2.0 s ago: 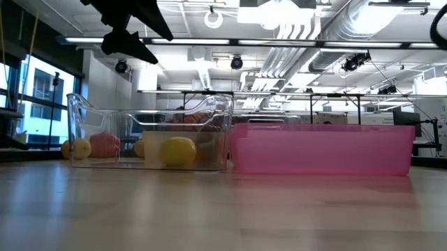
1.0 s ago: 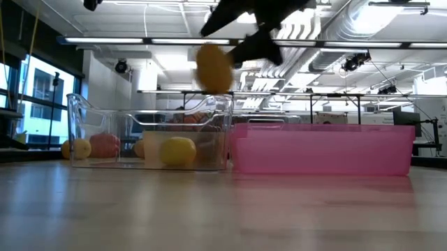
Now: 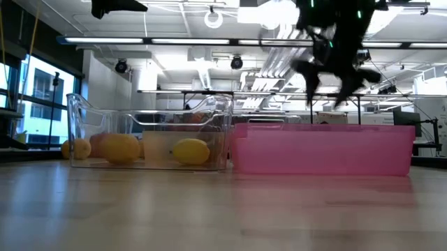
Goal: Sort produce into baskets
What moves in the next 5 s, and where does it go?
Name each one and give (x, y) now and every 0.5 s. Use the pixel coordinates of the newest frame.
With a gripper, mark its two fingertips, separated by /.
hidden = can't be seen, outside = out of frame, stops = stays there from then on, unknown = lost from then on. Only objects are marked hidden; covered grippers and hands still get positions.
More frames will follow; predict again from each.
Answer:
yellow lemon: (191, 151) (191, 151) (191, 151) (191, 151) (191, 151) (191, 151) (191, 151) (191, 151) (196, 149) (202, 150) (203, 151)
yellow lemon: hidden hidden hidden hidden hidden hidden (231, 70) (205, 75) (177, 121) (164, 151) (163, 151)
robot's left gripper: (149, 10)/outside (164, 30)/(178, 8) (171, 46)/(183, 26) (171, 47)/(183, 28) (171, 46)/(182, 27) (165, 37)/(177, 19) (167, 36)/(178, 18) (167, 37)/(178, 18) (166, 42)/(177, 24) stops
robot's right gripper: (309, 107)/(333, 110) (353, 136)/(378, 133) (361, 144)/(386, 140) (365, 162)/(388, 155) (371, 159)/(380, 156) (302, 94)/(310, 98) (217, 69)/(221, 84) (192, 77)/(200, 91) (190, 69)/(200, 92) (226, 64)/(240, 80) (320, 123)/(348, 122)

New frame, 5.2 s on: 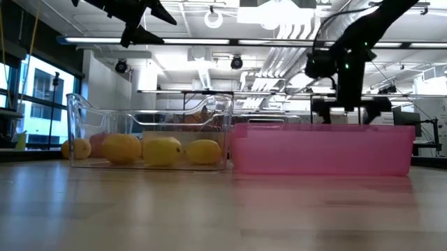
yellow lemon: (163, 151) (163, 151) (163, 151) (163, 151) (163, 151) (163, 151) (163, 151) (159, 151) (152, 150) (149, 150) (147, 151)
yellow lemon: hidden hidden hidden hidden hidden hidden (246, 83) (203, 92) (204, 145) (199, 149) (196, 153)
robot's left gripper: (165, 42)/(177, 26) (166, 42)/(177, 25) (166, 42)/(177, 25) (166, 42)/(177, 25) (166, 42)/(177, 25) (166, 42)/(177, 25) (164, 42)/(176, 27) (171, 39)/(180, 16) (140, 4)/outside (142, 7)/outside (37, 70)/outside
robot's right gripper: (331, 132)/(360, 133) (347, 142)/(376, 142) (343, 139)/(369, 142) (338, 149)/(363, 148) (347, 157)/(363, 153) (332, 137)/(340, 136) (232, 69)/(236, 76) (204, 57)/(207, 70) (191, 30)/(202, 52) outside/(205, 17) (239, 16)/(247, 34)

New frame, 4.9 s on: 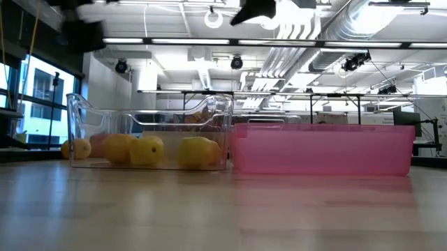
red bell pepper: hidden hidden hidden hidden hidden (196, 18) (272, 49) (272, 58) (275, 83) (300, 152) (298, 153)
robot's left gripper: (93, 49)/outside outside outside outside outside (225, 24)/(230, 10) (277, 63)/(292, 58) (273, 66)/(289, 61) (272, 75)/(290, 63) (263, 59)/(283, 43) (217, 19)/outside
robot's right gripper: (224, 2)/(233, 24) (252, 46)/(256, 57) (256, 67)/(260, 77) (251, 64)/(256, 75) (259, 44)/(264, 58) outside/(299, 9) outside/(318, 5) outside/(325, 10) outside/(325, 10) (316, 8)/(328, 19) (370, 56)/(378, 77)

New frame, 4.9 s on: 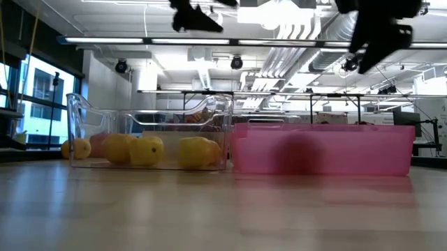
robot's left gripper: (224, 30)/(237, 6) (211, 11)/outside (211, 11)/outside (212, 10)/outside (212, 9)/outside (212, 11)/outside (208, 3)/outside (208, 12)/outside (207, 6)/outside (205, 10)/outside (205, 10)/outside
robot's right gripper: (351, 53)/(359, 72) outside outside outside outside outside outside outside outside outside outside

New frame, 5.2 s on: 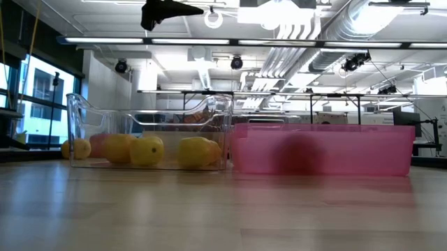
red bell pepper: hidden hidden (311, 35) (275, 82) (279, 98) (297, 141) (300, 150) stops
orange-yellow lemon: (76, 149) (76, 149) (76, 149) (76, 149) (76, 149) (76, 149) (76, 149) (76, 149) (76, 149) (76, 149) (93, 107)
robot's left gripper: (205, 10)/outside outside outside outside (183, 22)/outside (153, 73)/(169, 59) (103, 117)/(121, 119) (84, 134)/(92, 141) (79, 139)/(71, 146) (79, 145)/(71, 153) (86, 113)/(89, 117)
robot's right gripper: outside outside (267, 25)/(272, 31) (256, 78)/(268, 88) (259, 84)/(275, 95) (259, 91)/(278, 101) (258, 95)/(275, 101) (246, 111)/(263, 117) (234, 111)/(251, 119) (228, 106)/(247, 116) (244, 86)/(259, 93)

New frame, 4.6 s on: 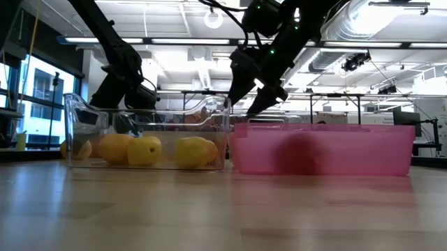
orange-yellow lemon: (76, 149) (98, 97) (150, 62) (177, 65) (171, 99) (163, 148) stops
robot's left gripper: (77, 145)/(70, 152) (94, 101)/(101, 100) (148, 67)/(156, 54) (177, 73)/(184, 59) (173, 76)/(184, 50) (174, 68)/(187, 45) (190, 32)/outside (187, 32)/outside (182, 20)/outside (173, 18)/outside (173, 17)/outside
robot's right gripper: (228, 106)/(247, 116) (248, 81)/(263, 89) (251, 83)/(266, 89) (267, 68)/(280, 76) (281, 70)/(294, 76) (306, 101)/(327, 107) (305, 116)/(323, 121) (310, 150)/(326, 152) (314, 126)/(323, 126) (264, 86)/(275, 96) (263, 94)/(276, 103)

